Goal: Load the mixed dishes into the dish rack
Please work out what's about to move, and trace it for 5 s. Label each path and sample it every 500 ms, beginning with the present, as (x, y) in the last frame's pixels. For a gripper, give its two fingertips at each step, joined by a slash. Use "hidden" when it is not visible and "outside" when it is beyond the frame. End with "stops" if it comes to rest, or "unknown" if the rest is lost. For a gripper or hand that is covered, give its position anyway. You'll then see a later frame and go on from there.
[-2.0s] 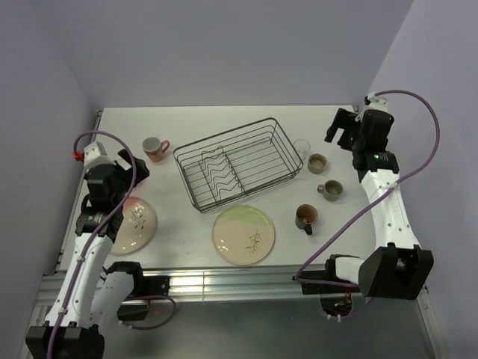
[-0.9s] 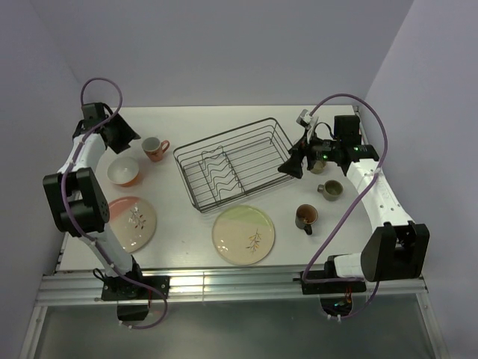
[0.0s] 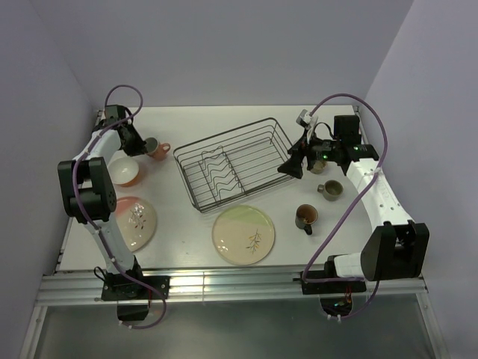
pink mug: (157, 149) (146, 124) (198, 141) (227, 152) (239, 162) (243, 163) (243, 163) (249, 148) (261, 139) (265, 151) (269, 148)
robot's left gripper: (145, 152)/(146, 151) (137, 129)/(137, 128) (195, 131)/(196, 131) (218, 142)/(218, 142) (229, 150)/(229, 151) (234, 152)/(234, 153) (232, 144)/(237, 156) (202, 140)/(216, 153) (170, 155)/(191, 161) (158, 166)/(181, 168) (158, 170)/(180, 171)
robot's right gripper: (278, 169)/(287, 152) (269, 169)/(276, 151) (247, 132)/(252, 131) (247, 155)/(247, 157) (250, 159)/(245, 160) (244, 158)/(242, 162) (245, 157)/(243, 161) (251, 145)/(254, 145) (258, 134)/(270, 126) (262, 151)/(272, 141) (263, 149)/(273, 138)

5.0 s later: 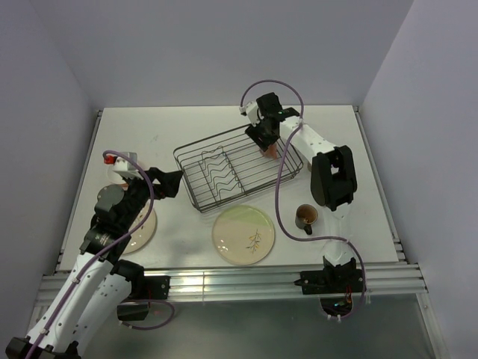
dark brown mug: (306, 218) (306, 218) (306, 218) (306, 218) (306, 218) (306, 218) (306, 218) (306, 218) (306, 212) (301, 176) (279, 150)
robot's left gripper: (158, 170)/(180, 170) (158, 170)/(180, 170) (158, 171)/(180, 171) (158, 176)/(179, 171) (170, 174)/(189, 171) (180, 178)/(197, 177) (183, 178)/(198, 179) (182, 180)/(197, 181) (198, 185)/(208, 182) (233, 167)/(240, 158) (260, 150)/(262, 139)
robot's right gripper: (263, 148)/(273, 137) (263, 147)/(274, 136) (262, 146)/(275, 133) (257, 126)/(272, 111) (268, 173)/(272, 151) (302, 213)/(305, 195) (305, 207)/(312, 196) (305, 213)/(310, 204) (307, 207)/(307, 207) (308, 160)/(309, 159) (288, 141)/(289, 140)

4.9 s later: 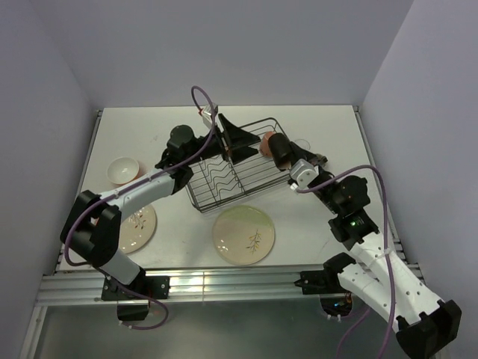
dark brown mug: (280, 150) (276, 148) (270, 153) (268, 153) (266, 152) (259, 147) (247, 129) (246, 138) (246, 145) (247, 147) (249, 149)
robot's left gripper: (257, 151)/(260, 139) (266, 148)/(266, 139) (270, 149)/(268, 140) (270, 151)/(266, 143) (270, 151)/(266, 144) (260, 146)/(257, 138) (243, 126)/(251, 121) (243, 143)/(257, 144) (240, 141)/(253, 144) (241, 139)/(255, 144) (244, 142)/(257, 148)
robot's right gripper: (289, 143)/(290, 142) (284, 140)/(285, 139) (277, 145)/(279, 144) (274, 143)/(275, 143) (274, 145)/(276, 143) (265, 155)/(284, 139) (271, 168)/(295, 145) (290, 162)/(312, 145) (289, 165)/(310, 149) stops

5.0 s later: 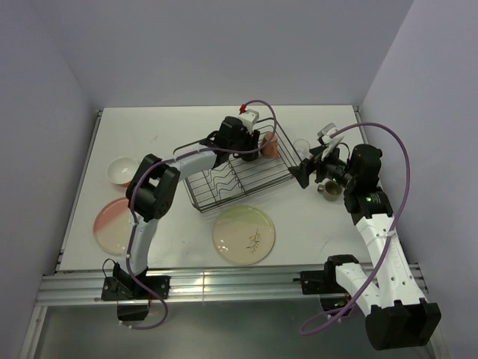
robot's left gripper: (244, 142)/(257, 148) (244, 142)/(258, 148) (239, 146)/(258, 156) (240, 147)/(257, 156) (240, 148)/(259, 156) (238, 145)/(257, 150) (243, 144)/(258, 146) (243, 146)/(257, 147) (241, 147)/(254, 152) (247, 149)/(260, 155) (247, 150)/(261, 159)

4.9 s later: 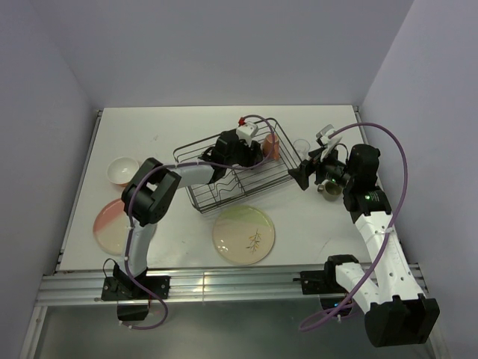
clear drinking glass: (301, 149) (301, 149) (301, 149) (301, 149) (301, 149) (302, 148) (303, 148) (308, 131) (299, 116) (271, 137) (259, 143)
robot's left gripper: (247, 150)/(261, 158) (245, 152)/(262, 162) (243, 147)/(261, 157) (236, 143)/(255, 153) (199, 133)/(223, 134) (192, 155)/(214, 155) (204, 155)/(222, 153) (227, 148)/(239, 140) (254, 131)/(254, 116) (258, 133)/(255, 118) (257, 141)/(253, 127)
robot's right gripper: (289, 170)/(308, 154) (289, 170)/(308, 154) (288, 171)/(307, 155) (297, 155)/(316, 145) (305, 138)/(315, 140) (304, 147)/(312, 148) (307, 151)/(307, 151) (323, 129)/(324, 130) (307, 109)/(308, 108) (276, 127)/(277, 126) (261, 138)/(262, 136)

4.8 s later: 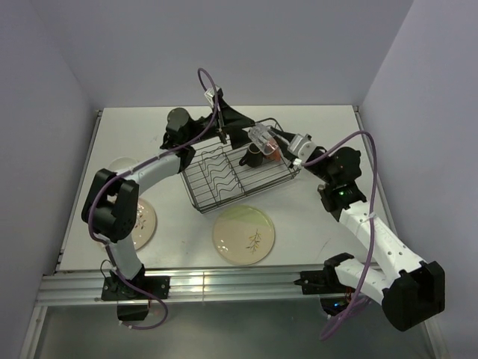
clear drinking glass: (263, 139) (254, 148) (253, 146) (252, 144) (253, 131) (264, 158) hidden hidden hidden hidden hidden
robot's left gripper: (257, 138)/(255, 123) (253, 149)/(250, 137) (251, 148)/(250, 141) (247, 147)/(245, 140) (243, 133)/(250, 130) (260, 157)/(271, 161) (264, 164)/(274, 169) (270, 162)/(280, 167) (273, 159)/(283, 164) (274, 160)/(284, 165) (272, 163)/(286, 171)
robot's right gripper: (268, 129)/(269, 128) (259, 136)/(260, 135) (258, 137)/(259, 136) (252, 154)/(264, 134) (279, 154)/(296, 131) (303, 161)/(320, 147) (302, 161)/(319, 149) (302, 162)/(319, 152) stops

